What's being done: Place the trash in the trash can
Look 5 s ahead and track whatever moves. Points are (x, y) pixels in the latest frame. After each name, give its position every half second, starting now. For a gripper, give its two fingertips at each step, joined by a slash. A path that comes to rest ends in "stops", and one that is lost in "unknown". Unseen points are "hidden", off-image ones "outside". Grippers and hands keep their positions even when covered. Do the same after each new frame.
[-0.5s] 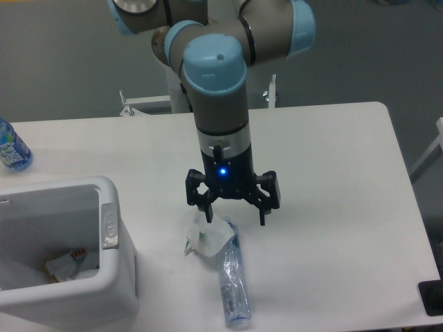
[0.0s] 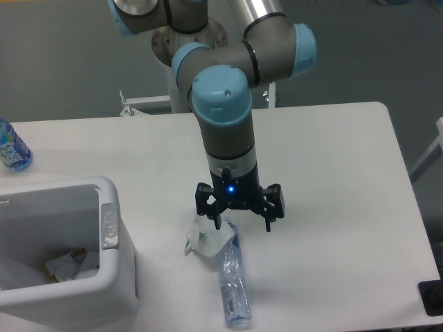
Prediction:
crumpled white wrapper: (208, 237) (208, 237) (208, 237) (207, 241) (210, 244) (213, 246) (213, 247) (108, 245) (60, 244) (75, 264) (75, 264)
gripper: (267, 226)/(221, 224) (259, 229)/(215, 229) (223, 237)/(183, 235) (206, 236)/(187, 234) (195, 232)/(195, 232) (186, 222)/(186, 222) (206, 226)/(206, 226) (81, 223)/(81, 223) (71, 220)/(10, 196) (132, 225)/(69, 207) (244, 266)/(190, 262)

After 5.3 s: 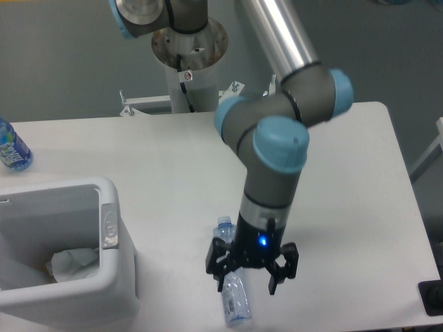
clear plastic bottle: (232, 273) (232, 273) (232, 273) (232, 273) (233, 273) (238, 276) (243, 279) (174, 261) (95, 243) (77, 251) (76, 261)
gripper: (271, 289)/(223, 286) (268, 300)/(227, 298) (256, 307)/(216, 305) (255, 306)/(217, 305) (251, 307)/(223, 305) (250, 306)/(225, 304) (263, 312)/(233, 312) (262, 298)/(221, 298) (129, 269)/(80, 259) (18, 272)/outside (33, 274)/outside

